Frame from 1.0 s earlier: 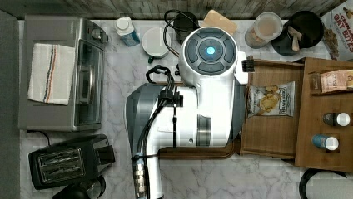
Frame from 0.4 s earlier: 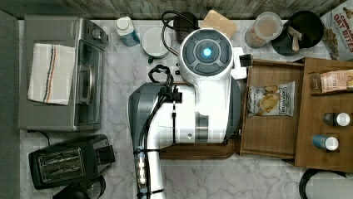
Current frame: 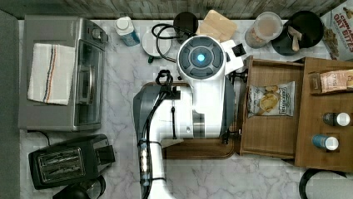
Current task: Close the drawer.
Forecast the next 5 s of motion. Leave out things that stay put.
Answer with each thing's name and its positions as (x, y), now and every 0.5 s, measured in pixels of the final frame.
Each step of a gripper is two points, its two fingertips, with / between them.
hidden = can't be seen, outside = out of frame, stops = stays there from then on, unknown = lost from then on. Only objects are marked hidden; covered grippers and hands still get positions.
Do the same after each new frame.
wooden drawer with black handle: (271, 108) (271, 108) (271, 108) (271, 108) (271, 108) (271, 108) (276, 108) (292, 109) (311, 110) (312, 111) (314, 111)
gripper: (204, 77)/(199, 75) (206, 78)/(201, 77) (223, 86)/(218, 85) (226, 92)/(222, 90) (220, 90)/(216, 89) (224, 95)/(219, 94) (230, 97)/(226, 97) (246, 98)/(242, 98) (276, 103)/(271, 103) (283, 107)/(279, 106) (283, 107)/(279, 106)

